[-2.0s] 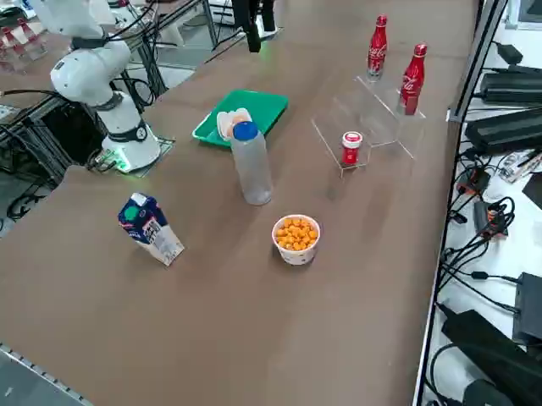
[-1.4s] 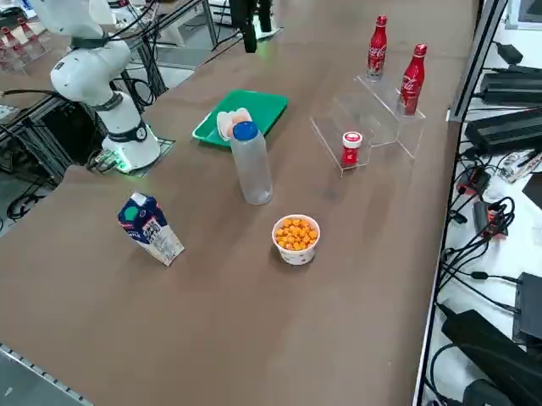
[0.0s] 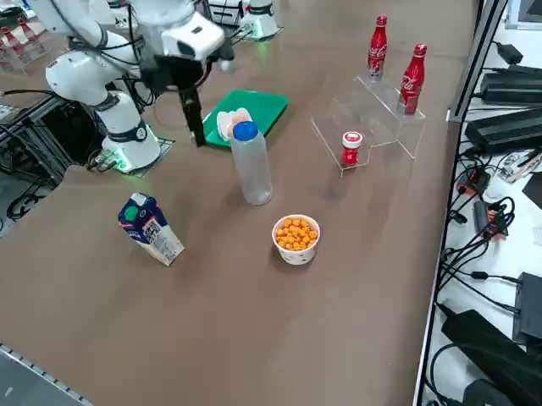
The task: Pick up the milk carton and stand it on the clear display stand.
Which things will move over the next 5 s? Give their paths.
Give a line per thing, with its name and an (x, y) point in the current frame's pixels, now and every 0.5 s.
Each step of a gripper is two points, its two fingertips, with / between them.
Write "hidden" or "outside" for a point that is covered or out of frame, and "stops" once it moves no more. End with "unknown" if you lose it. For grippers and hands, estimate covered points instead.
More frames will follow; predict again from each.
blue and white milk carton: (152, 230) (152, 230) (152, 230) (152, 230) (152, 230) (152, 230) (152, 230) (152, 230) (152, 230) (161, 215) (173, 195)
gripper: (202, 144)/(198, 119) (183, 181)/(170, 158) (169, 194)/(146, 175) (153, 204)/(125, 188) (148, 208)/(120, 194) (148, 213)/(121, 199) (151, 217)/(124, 203) (150, 222)/(124, 209) (149, 224)/(128, 213) (146, 223)/(129, 214) (151, 200)/(136, 189)

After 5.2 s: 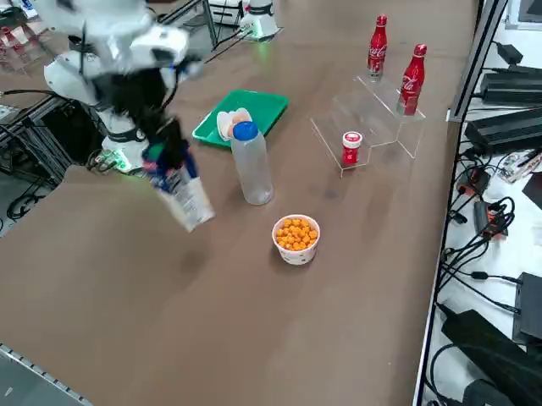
blue and white milk carton: (179, 185) (234, 143) (290, 101) (323, 83) (343, 81) (357, 85) (365, 89) (368, 92) stops
gripper: (175, 169)/(159, 158) (239, 114)/(226, 104) (294, 80)/(284, 69) (328, 61)/(318, 51) (350, 63)/(339, 54) (364, 68)/(353, 60) (372, 72)/(361, 64) (376, 77)/(364, 68) (381, 76)/(365, 62) (390, 64)/(373, 51) (392, 57)/(375, 44)

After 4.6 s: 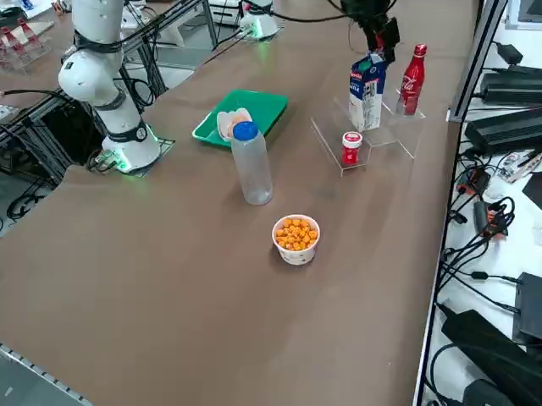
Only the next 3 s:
gripper: (393, 60)/(376, 48) (390, 53)/(375, 39) (356, 43)/(352, 25) (319, 57)/(325, 36) (285, 54)/(295, 34) (261, 52)/(274, 31) (254, 45)/(268, 25)

